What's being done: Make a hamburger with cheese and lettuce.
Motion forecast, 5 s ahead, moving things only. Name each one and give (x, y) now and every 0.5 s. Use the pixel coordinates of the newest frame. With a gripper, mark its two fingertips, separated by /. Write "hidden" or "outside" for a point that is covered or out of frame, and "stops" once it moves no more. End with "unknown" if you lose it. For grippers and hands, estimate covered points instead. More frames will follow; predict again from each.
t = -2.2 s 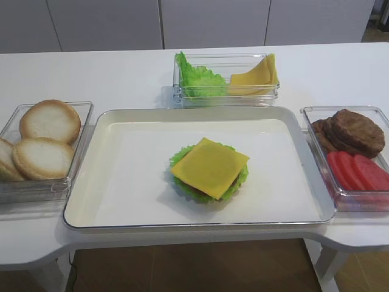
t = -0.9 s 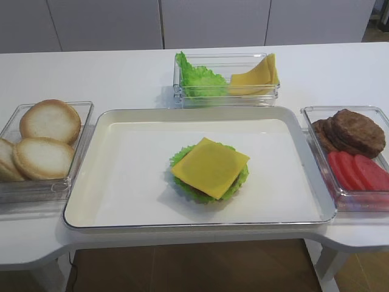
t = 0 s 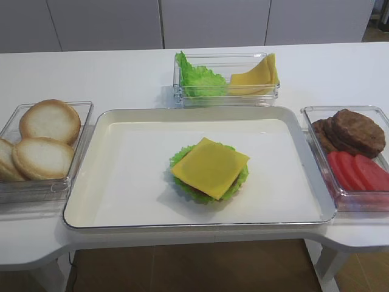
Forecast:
sesame top bun: (4, 161) (4, 161) (4, 161) (4, 161) (4, 161) (4, 160) (3, 160) (2, 159) (0, 152) (0, 151) hidden
pale bun half: (44, 158) (44, 158) (44, 158) (44, 158) (44, 158) (44, 158) (44, 158) (44, 158) (46, 156) (41, 160) (37, 164)
robot's left gripper: outside outside outside outside outside outside/(3, 150) outside outside outside outside outside

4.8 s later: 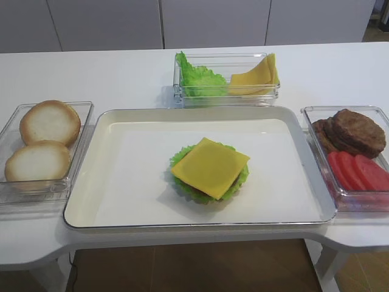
sesame top bun: hidden (15, 105) hidden hidden hidden (215, 118) (210, 122) (205, 127) (204, 134) (203, 141) (202, 145)
robot's left gripper: outside outside/(5, 90) (101, 93)/(113, 102) (176, 77)/(183, 91) (225, 83)/(225, 98) (234, 95)/(233, 109) (222, 102)/(222, 116) (224, 117)/(223, 130) (225, 128)/(223, 140) (217, 132)/(216, 143) (218, 135)/(216, 146)

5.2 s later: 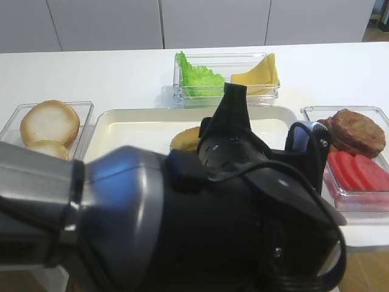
sesame top bun: (202, 145) (203, 148) (203, 152) (202, 156) (202, 158) (204, 158) (205, 157) stops
robot's left gripper: (217, 136)/(216, 147) (218, 137)/(216, 154) (220, 147)/(219, 168) (217, 152)/(217, 174) (215, 153)/(217, 176) (223, 156)/(226, 179) (222, 152)/(227, 177) (219, 148)/(226, 177) (226, 150)/(233, 179) (223, 145)/(232, 181) (220, 141)/(232, 181)

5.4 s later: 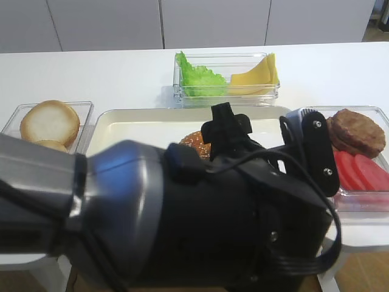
robot's left gripper: (228, 141)/(240, 183) (225, 138)/(239, 179) (214, 127)/(237, 163) (187, 106)/(216, 134) (123, 85)/(160, 97) (71, 53)/(111, 61) outside/(37, 68) outside outside stops

